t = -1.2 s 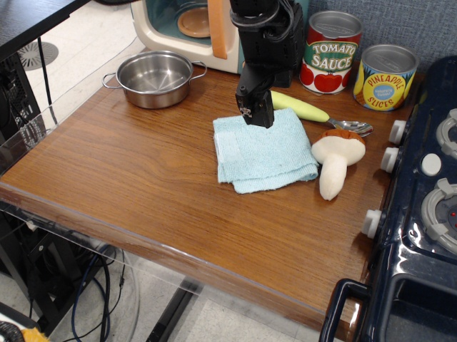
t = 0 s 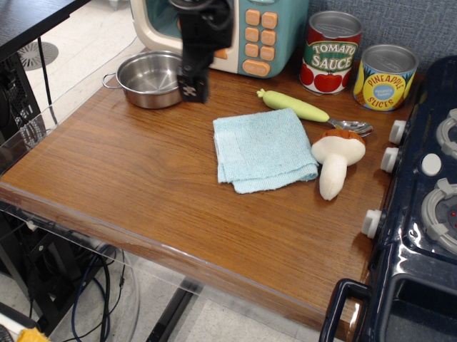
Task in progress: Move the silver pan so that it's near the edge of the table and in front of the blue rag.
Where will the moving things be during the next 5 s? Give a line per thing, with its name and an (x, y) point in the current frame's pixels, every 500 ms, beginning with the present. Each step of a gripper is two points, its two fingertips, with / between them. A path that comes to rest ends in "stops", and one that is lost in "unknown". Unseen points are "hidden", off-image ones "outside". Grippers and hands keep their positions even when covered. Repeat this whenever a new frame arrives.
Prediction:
silver pan: (155, 79) (155, 79) (155, 79) (155, 78) (157, 81) (162, 71) (203, 96) (239, 151) (253, 198) (248, 208) (246, 209)
black robot gripper: (195, 102)/(209, 65) (165, 104)/(172, 68) (154, 107)/(159, 76) (149, 105)/(151, 88) (154, 104)/(156, 96) (158, 93)/(159, 86) (191, 122)/(193, 115) (227, 180)/(228, 172) (249, 232)/(248, 223) (247, 252)/(246, 239) (247, 264)/(236, 212)

